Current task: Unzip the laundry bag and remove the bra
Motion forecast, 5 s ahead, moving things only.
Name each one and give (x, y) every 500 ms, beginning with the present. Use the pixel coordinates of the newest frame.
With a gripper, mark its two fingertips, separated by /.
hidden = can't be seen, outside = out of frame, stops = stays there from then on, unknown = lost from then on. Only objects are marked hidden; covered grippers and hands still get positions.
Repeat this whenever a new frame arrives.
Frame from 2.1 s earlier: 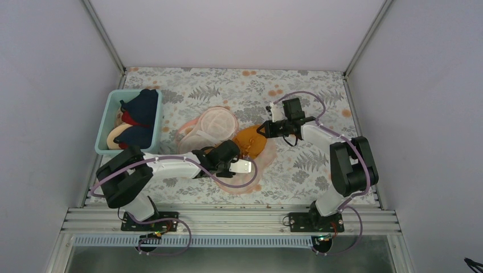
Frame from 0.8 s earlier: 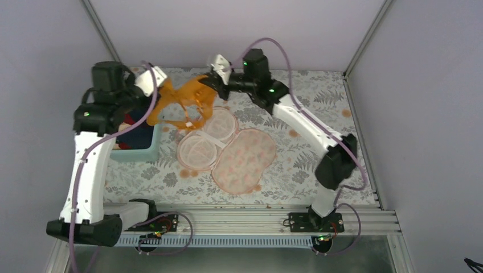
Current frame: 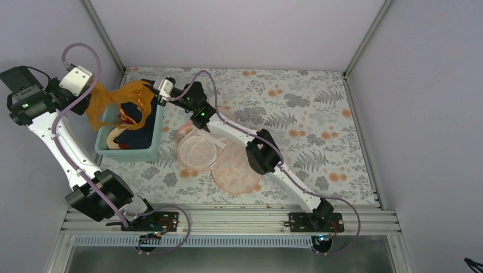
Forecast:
orange bra: (121, 104) (128, 119) (131, 123) (130, 124) (130, 124) (125, 116) (124, 118) stops
robot's left gripper: (89, 87)/(90, 88) (117, 123)/(122, 131) (107, 91)/(123, 113) (126, 88)/(140, 109) (141, 100)/(141, 101) (116, 87)/(116, 87) (107, 83)/(107, 83) (129, 98)/(129, 98) (118, 86)/(144, 93) (146, 74)/(172, 83) (186, 119)/(206, 127)
robot's right gripper: (143, 81)/(143, 81) (143, 90)/(143, 89) (145, 100)/(145, 99) (144, 99)/(144, 99) (144, 100)/(144, 98) (147, 99)/(158, 74) (162, 93)/(180, 68) (176, 93)/(196, 70) (200, 91)/(223, 76) (260, 141)/(282, 144) (258, 159)/(271, 162)

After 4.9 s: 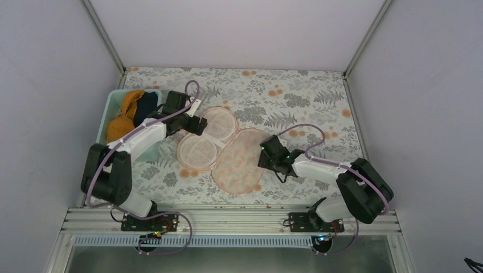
pink mesh laundry bag: (227, 151) (222, 149) (240, 143) (232, 140) stops
robot's left gripper: (187, 115)/(207, 124) (176, 125)/(196, 130) (188, 137)/(204, 140) (204, 141)/(213, 144) (206, 141)/(214, 144) (186, 130)/(206, 136) (174, 106)/(197, 114) (159, 115)/(183, 123) (156, 110)/(181, 117) (152, 105)/(177, 111) (152, 109)/(177, 116)
robot's right gripper: (260, 160)/(273, 163) (266, 154)/(266, 154) (274, 123)/(275, 123) (233, 115)/(233, 115) (216, 120)/(217, 120) (212, 102)/(232, 102) (277, 108)/(300, 104) (294, 123)/(317, 121) (293, 124)/(316, 121) (293, 118)/(315, 114) (293, 118)/(314, 114)

